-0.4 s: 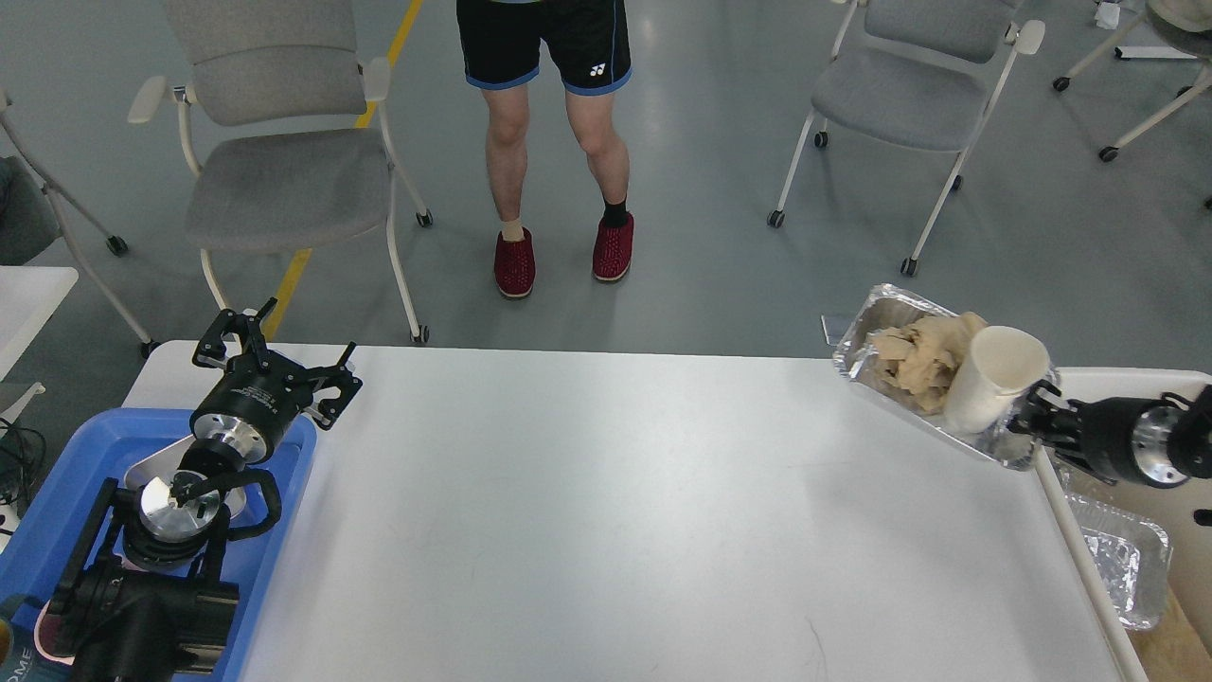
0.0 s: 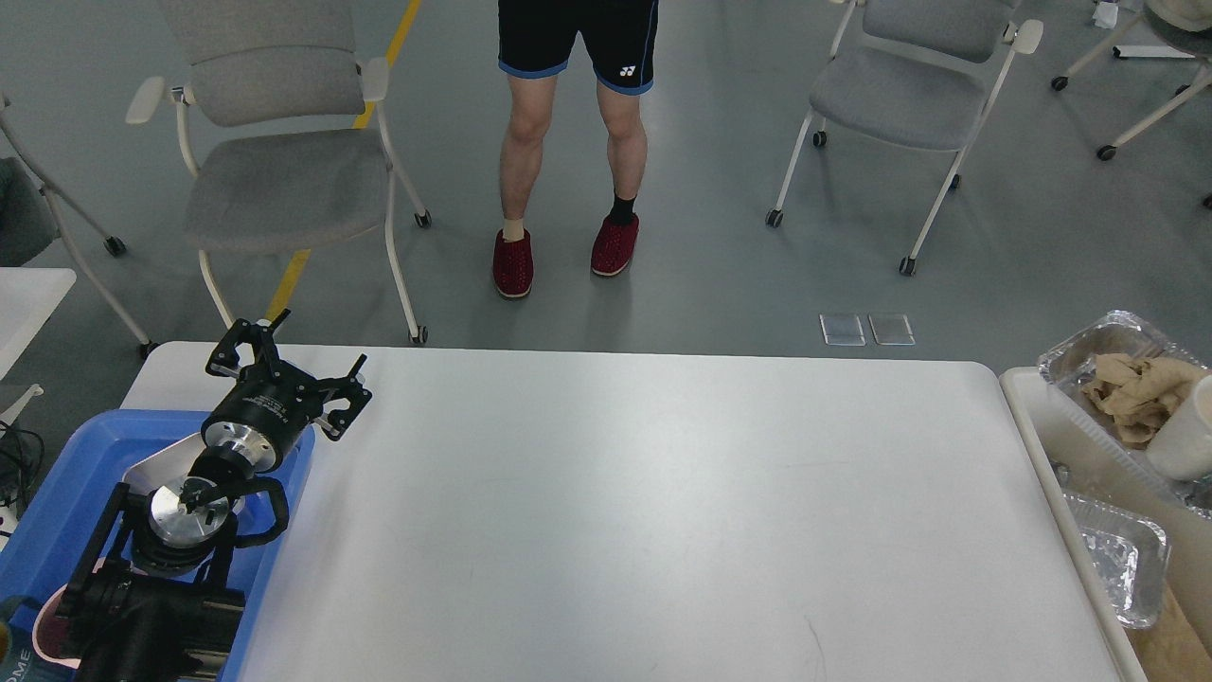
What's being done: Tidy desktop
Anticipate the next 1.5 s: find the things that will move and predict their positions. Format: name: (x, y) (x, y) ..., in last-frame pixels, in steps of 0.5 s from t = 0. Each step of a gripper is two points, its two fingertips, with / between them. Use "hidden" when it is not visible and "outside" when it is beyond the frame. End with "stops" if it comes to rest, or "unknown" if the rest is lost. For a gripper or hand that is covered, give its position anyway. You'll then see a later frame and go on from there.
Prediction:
aluminium foil tray: (1146, 407) (1134, 559) (1131, 566) (1129, 570)
crumpled brown paper: (1140, 394) (1108, 544) (1114, 564) (1119, 578)
white paper cup: (1193, 430) (1152, 574) hidden hidden
robot's left gripper: (297, 315)/(364, 356) (332, 320)/(392, 368) (351, 309)/(404, 363) (356, 297)/(408, 353)
robot's right gripper: outside outside (1176, 329)/(1152, 403) (1026, 185)/(980, 256)

